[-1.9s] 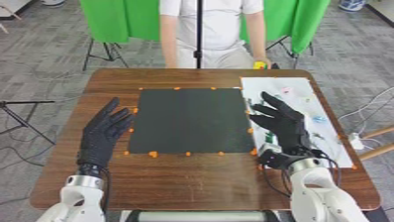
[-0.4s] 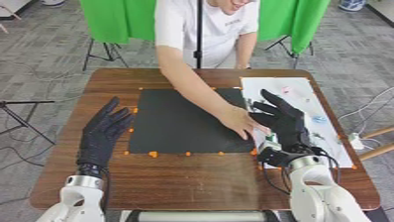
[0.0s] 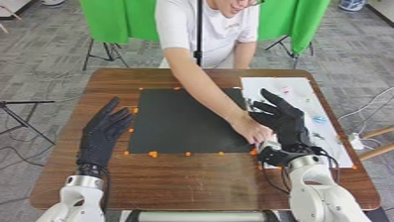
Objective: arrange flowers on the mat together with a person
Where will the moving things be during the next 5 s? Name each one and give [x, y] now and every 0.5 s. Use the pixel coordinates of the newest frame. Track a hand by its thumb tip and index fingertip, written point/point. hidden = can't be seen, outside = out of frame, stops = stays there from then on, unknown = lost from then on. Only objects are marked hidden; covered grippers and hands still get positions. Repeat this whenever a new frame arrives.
green leafy sprig: [270, 139] [178, 122] [153, 134] [152, 135] [153, 134] stops
left robot hand: [132, 117]/[118, 98] [132, 118]/[117, 99] [132, 118]/[116, 100] [132, 118]/[117, 99] [132, 118]/[117, 99] [132, 117]/[117, 99] [132, 117]/[116, 98] [130, 116]/[114, 97] [129, 115]/[113, 96] [128, 114]/[111, 96] [126, 114]/[109, 96]
right robot hand: [249, 113]/[262, 90] [248, 114]/[261, 91] [249, 115]/[261, 92] [249, 115]/[261, 92] [249, 115]/[261, 92] [249, 116]/[259, 92] [263, 120]/[268, 92] [285, 124]/[297, 115] [326, 128]/[348, 119] [323, 137]/[341, 128] [321, 146]/[334, 138]
human hand on the left: [270, 134]/[263, 142] [182, 110]/[176, 113] [156, 123]/[151, 125] [160, 122]/[153, 128] [162, 118]/[152, 125] [163, 88]/[155, 93] outside outside outside outside outside

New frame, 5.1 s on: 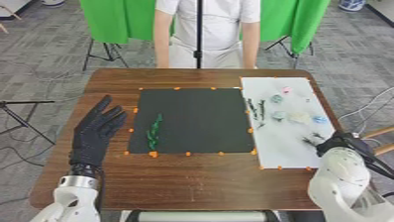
branched sprig with buds: [319, 144] [303, 132] [287, 121] [261, 114] [199, 123] [187, 133] [187, 131] [187, 133] stops
left robot hand: [126, 113]/[109, 96] [125, 113]/[107, 96] [124, 113]/[106, 96] [123, 113]/[105, 96] [124, 113]/[107, 95] [130, 109]/[114, 91] [133, 105]/[118, 86] [131, 108]/[115, 89] [128, 110]/[112, 91] [124, 111]/[107, 93] [117, 114]/[98, 96]
right robot hand: [320, 148]/[332, 139] [304, 135]/[315, 126] [287, 123]/[297, 112] [262, 114]/[269, 103] [200, 119]/[204, 109] [188, 128]/[190, 117] [183, 127]/[184, 117] [181, 131]/[182, 123] [177, 133]/[176, 122] [174, 124]/[182, 108] [195, 112]/[209, 91]

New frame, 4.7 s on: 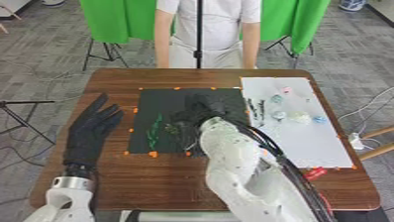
dark green forked sprig: [256, 113] [256, 113] [256, 113] [256, 113] [256, 113] [231, 126] [221, 132] stops
left robot hand: [122, 112]/[105, 94] [114, 116]/[93, 97] [105, 120]/[82, 99] [109, 120]/[87, 100] [113, 120]/[92, 101] stops
right robot hand: [172, 118]/[187, 99] [210, 108]/[224, 85] [248, 97]/[261, 72] [248, 95]/[263, 69] [247, 93]/[266, 67] [246, 94]/[264, 68] [249, 101]/[263, 75] [254, 111]/[263, 87] [259, 121]/[263, 98] [273, 117]/[279, 101] [274, 115]/[287, 103]
human hand on the left: outside outside [161, 41]/[156, 52] [209, 75]/[203, 82] [256, 109]/[251, 112] [229, 120]/[224, 125] outside outside outside outside outside

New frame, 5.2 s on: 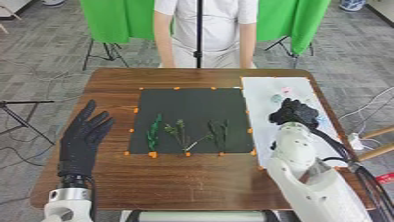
pale blue flower: hidden hidden hidden [185, 109] hidden hidden hidden [142, 144] stops
left robot hand: [114, 119]/[93, 101] [115, 119]/[95, 101] [113, 113]/[92, 93] [111, 106]/[89, 86] [117, 98]/[94, 77] [122, 91]/[99, 68] [127, 83]/[104, 59] [118, 94]/[96, 72] [113, 107]/[91, 87] [111, 123]/[90, 103] [116, 128]/[95, 109]
right robot hand: [271, 119]/[283, 107] [267, 122]/[274, 113] [226, 118]/[230, 108] [185, 113]/[185, 104] [166, 117]/[168, 108] [147, 121]/[152, 112] [128, 125]/[135, 117] [128, 117]/[133, 102] [168, 109]/[175, 88] [234, 101]/[247, 75] [246, 105]/[263, 77]
human hand on the left: outside outside outside outside outside outside outside outside outside [251, 94]/[246, 105] [275, 115]/[269, 126]

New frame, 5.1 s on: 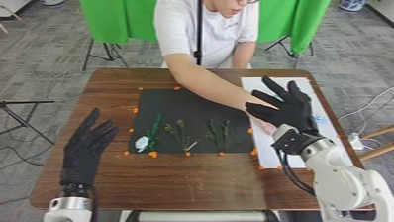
white flower: hidden hidden [299, 115] [188, 92] [158, 107] stops
left robot hand: [117, 128]/[97, 109] [121, 128]/[101, 108] [121, 129]/[102, 109] [121, 129]/[102, 109] [122, 129]/[103, 110] stops
right robot hand: [246, 106]/[263, 78] [244, 114]/[252, 84] [246, 120]/[251, 90] [242, 121]/[249, 93] [242, 122]/[250, 93] [244, 122]/[252, 93] [246, 123]/[253, 94] [273, 120]/[278, 93] [316, 112]/[307, 91] [310, 110]/[321, 104] [311, 114]/[321, 107]
human hand on the left: [281, 120]/[275, 131] [286, 112]/[283, 120] [287, 111]/[284, 117] [189, 83]/[184, 88] [162, 100]/[156, 102] [163, 77]/[158, 81] [167, 52]/[160, 59] outside outside outside outside

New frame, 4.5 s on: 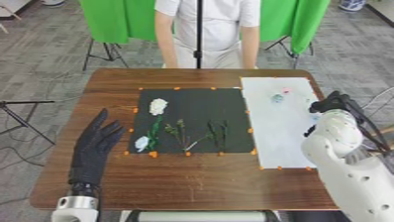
small blue flower: [319, 119] hidden hidden hidden [209, 93] hidden hidden [164, 128] stops
left robot hand: [124, 128]/[105, 109] [124, 127]/[105, 108] [123, 127]/[104, 107] [122, 126]/[102, 106] [120, 124]/[100, 105] [121, 122]/[100, 103] [121, 121]/[101, 102] [122, 120]/[103, 101] [122, 121]/[102, 102] [118, 131]/[98, 113] [118, 132]/[99, 113]
right robot hand: [310, 110]/[321, 104] [311, 114]/[321, 107] [311, 117]/[320, 110] [308, 117]/[316, 109] [228, 99]/[232, 88] [182, 110]/[182, 99] [171, 118]/[171, 108] [166, 124]/[166, 113] [161, 121]/[159, 109] [200, 98]/[188, 75] [240, 100]/[251, 69]

